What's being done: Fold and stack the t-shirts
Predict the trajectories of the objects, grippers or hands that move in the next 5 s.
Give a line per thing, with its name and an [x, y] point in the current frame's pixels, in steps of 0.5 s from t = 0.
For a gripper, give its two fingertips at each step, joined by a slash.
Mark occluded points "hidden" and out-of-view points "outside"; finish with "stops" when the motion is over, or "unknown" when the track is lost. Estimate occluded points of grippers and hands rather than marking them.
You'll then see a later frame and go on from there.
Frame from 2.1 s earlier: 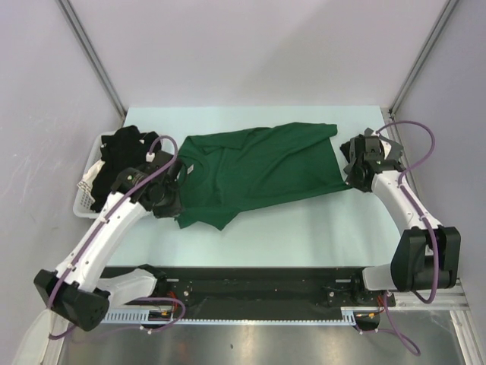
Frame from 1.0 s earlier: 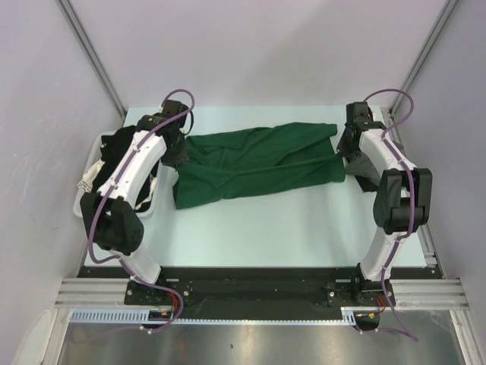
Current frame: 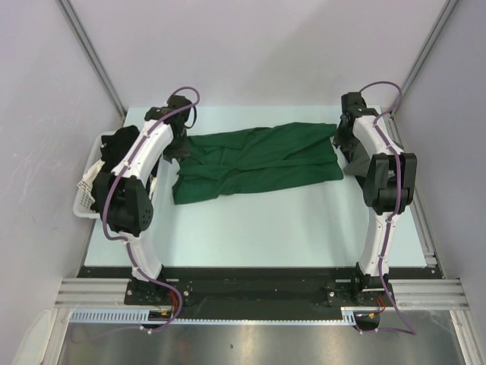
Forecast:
robot's left gripper: [172, 162]/[178, 162] [172, 169]/[178, 168] [172, 191]/[179, 190] [173, 195]/[180, 194] [172, 203]/[179, 201] [170, 206]/[178, 204] [169, 208]/[177, 206] stops
robot's right gripper: [338, 148]/[343, 150] [320, 143]/[325, 144] [262, 141]/[267, 142] [238, 157]/[244, 158] [220, 167]/[227, 168] [215, 178]/[222, 178] [213, 181]/[220, 181] [212, 187]/[219, 188] [209, 181]/[216, 181] [213, 180]/[220, 179] [217, 179]/[217, 179]

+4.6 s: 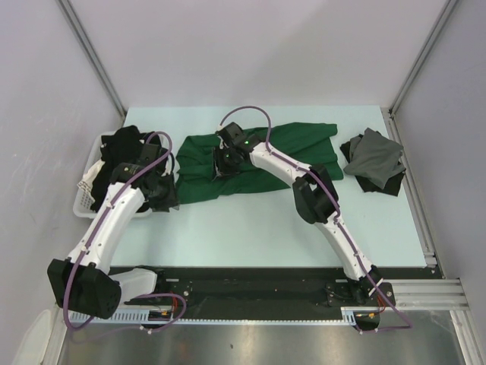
robot's left gripper: [169, 209]/[176, 208] [169, 210]/[176, 208] [169, 210]/[177, 208] [169, 210]/[177, 208] [168, 217]/[175, 215] [168, 221]/[175, 219] [168, 220]/[176, 218] [180, 183]/[187, 181] [195, 147]/[202, 146] [191, 140]/[199, 137] [198, 140]/[205, 137]
robot's right gripper: [213, 180]/[220, 179] [218, 179]/[218, 179] [220, 174]/[220, 174] [221, 161]/[221, 161] [221, 155]/[221, 155] [224, 143]/[224, 143] [223, 144]/[232, 145] [265, 120]/[275, 121] [281, 127]/[291, 129] [301, 118]/[311, 121] [298, 121]/[307, 124]

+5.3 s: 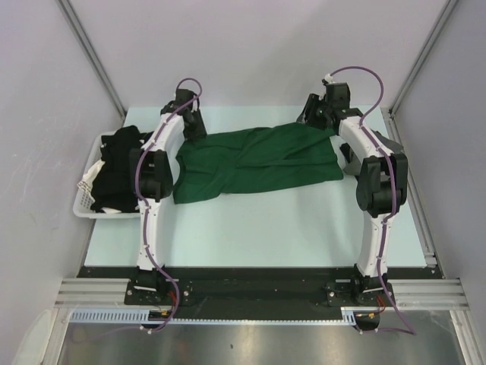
robot's right gripper: [297, 121]/[307, 124] [297, 121]/[307, 124] [297, 121]/[306, 124] [295, 121]/[304, 124] [291, 123]/[301, 126] [291, 124]/[300, 127] [291, 124]/[300, 127] [289, 125]/[299, 128] [288, 127]/[297, 129] stops

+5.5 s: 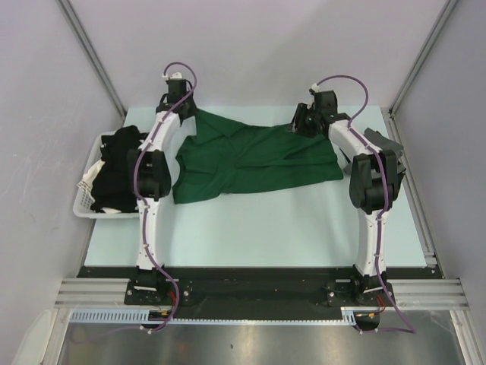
robot's left gripper: [193, 111]/[193, 111] [185, 98]/[185, 98] [180, 99]/[180, 99] [184, 109]/[186, 108] [196, 123]/[199, 122] [209, 130]/[212, 129] [207, 130]/[210, 129] [208, 127]/[210, 126] [211, 128]/[214, 127] [213, 122]/[215, 121] [213, 122]/[216, 122]
robot's right gripper: [288, 130]/[296, 133] [290, 130]/[298, 132] [298, 126]/[306, 129] [309, 112]/[318, 115] [312, 111]/[321, 113] [317, 112]/[326, 115] [318, 111]/[326, 114] [317, 110]/[325, 113] [319, 114]/[327, 117] [319, 113]/[325, 117] [318, 115]/[320, 117]

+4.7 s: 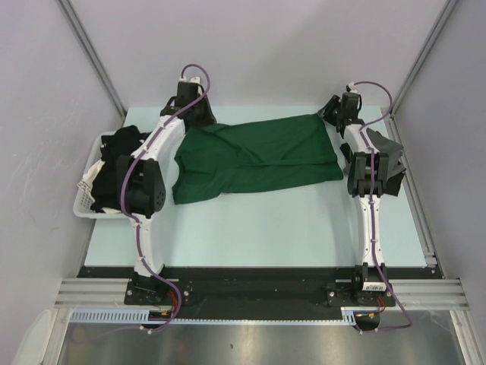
robot's left gripper: [213, 122]/[215, 121] [213, 122]/[216, 122] [214, 122]/[216, 122] [215, 122]/[217, 122] [215, 123]/[218, 122] [215, 123]/[218, 122] [216, 124]/[218, 124] [216, 124]/[218, 124] [216, 124]/[218, 124] [213, 126]/[216, 125] [207, 131]/[211, 130]
robot's right gripper: [318, 113]/[323, 116] [318, 117]/[318, 117] [320, 118]/[320, 118] [327, 121]/[327, 121] [326, 118]/[329, 119] [322, 115]/[326, 118] [322, 114]/[325, 116] [320, 116]/[321, 116] [320, 114]/[320, 114] [320, 110]/[320, 110] [326, 96]/[326, 96]

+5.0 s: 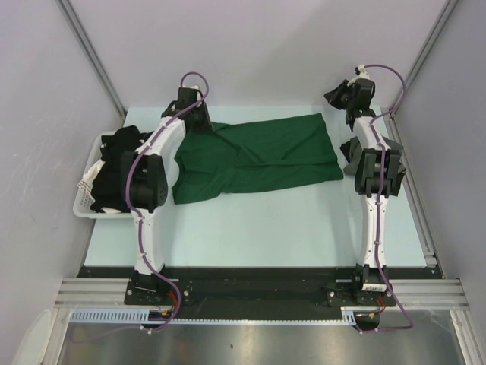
robot's right gripper: [326, 96]/[326, 96] [326, 99]/[327, 100] [320, 106]/[323, 108] [318, 110]/[322, 113] [319, 109]/[324, 112] [319, 110]/[324, 113] [319, 113]/[323, 116] [319, 114]/[321, 115] [318, 115]/[318, 115] [319, 113]/[319, 113] [322, 104]/[322, 104]

